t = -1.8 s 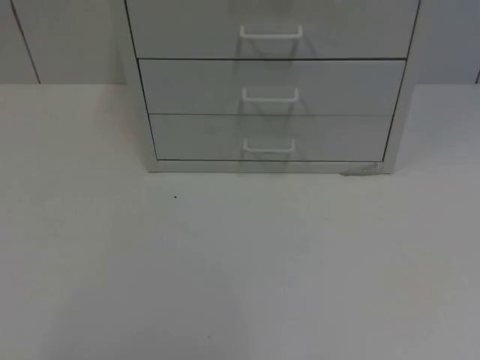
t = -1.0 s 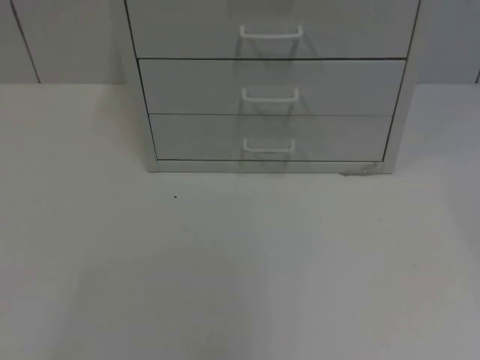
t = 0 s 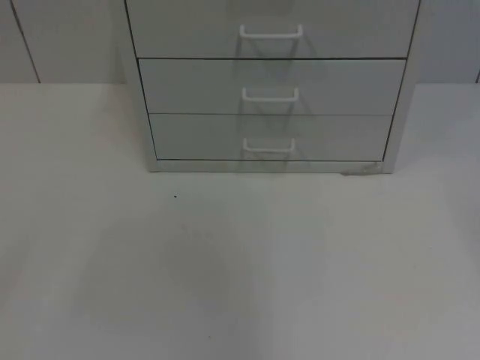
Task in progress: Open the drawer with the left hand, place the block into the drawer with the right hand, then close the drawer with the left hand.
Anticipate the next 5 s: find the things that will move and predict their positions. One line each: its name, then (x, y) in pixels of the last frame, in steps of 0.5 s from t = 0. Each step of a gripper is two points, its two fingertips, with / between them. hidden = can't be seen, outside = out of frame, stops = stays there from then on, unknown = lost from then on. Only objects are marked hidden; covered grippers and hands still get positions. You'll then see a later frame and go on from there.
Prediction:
white drawer with handle: (270, 138) (270, 138) (270, 138) (270, 138) (270, 138) (270, 138) (270, 138) (270, 138) (270, 142) (272, 151) (274, 166)
robot's left gripper: outside outside/(33, 25) (171, 36)/(217, 90) (257, 115)/(261, 187) (277, 175)/(274, 204) (280, 170)/(280, 204) (250, 144)/(252, 175) (264, 154)/(265, 174) (267, 166)/(267, 170) (266, 187)/(266, 190) (270, 243)/(269, 246)

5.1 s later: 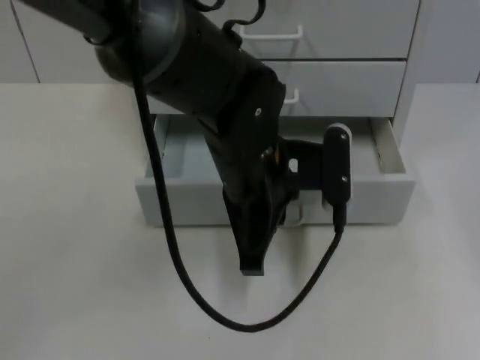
white drawer with handle: (275, 170) (275, 194) (272, 194) stops
robot's left gripper: (271, 247)/(271, 250) (261, 298)/(261, 302) (258, 298)/(256, 353) (263, 233)/(263, 313) (232, 73)/(264, 152) outside outside outside outside outside outside

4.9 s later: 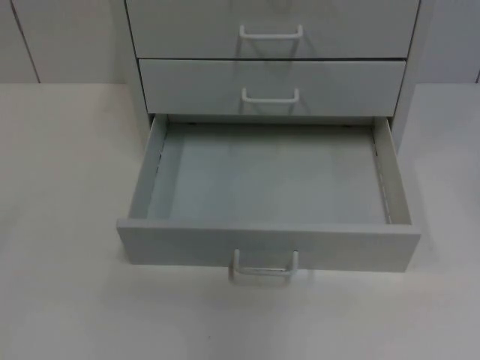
blue block: hidden hidden hidden hidden hidden hidden hidden hidden (396, 153) (355, 171) (286, 201)
robot's right gripper: outside outside outside outside outside outside outside outside (464, 144)/outside (305, 170)/(347, 159) (273, 207)/(311, 203)

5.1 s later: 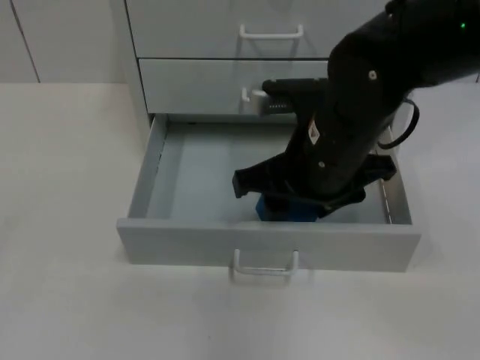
robot's left gripper: outside outside outside outside outside outside outside (93, 158)/(93, 158) (209, 243)/(209, 243) (242, 255)/(242, 255) (259, 270)/(259, 270)
robot's right gripper: (273, 216)/(312, 212) (266, 214)/(315, 210) (290, 134)/(347, 129) (362, 81)/(429, 73) outside outside outside outside stops

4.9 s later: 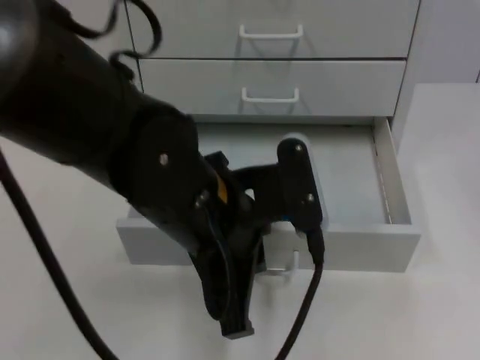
white drawer with handle: (269, 193) (269, 193) (269, 175) (270, 161) (270, 147) (270, 138) stops
robot's left gripper: (255, 272)/(255, 272) (275, 263)/(275, 263) (262, 222)/(262, 222) (264, 146)/(264, 146) (257, 131)/(257, 131) (284, 137)/(284, 137) (303, 81)/(303, 81) (165, 0)/(165, 0) outside outside outside

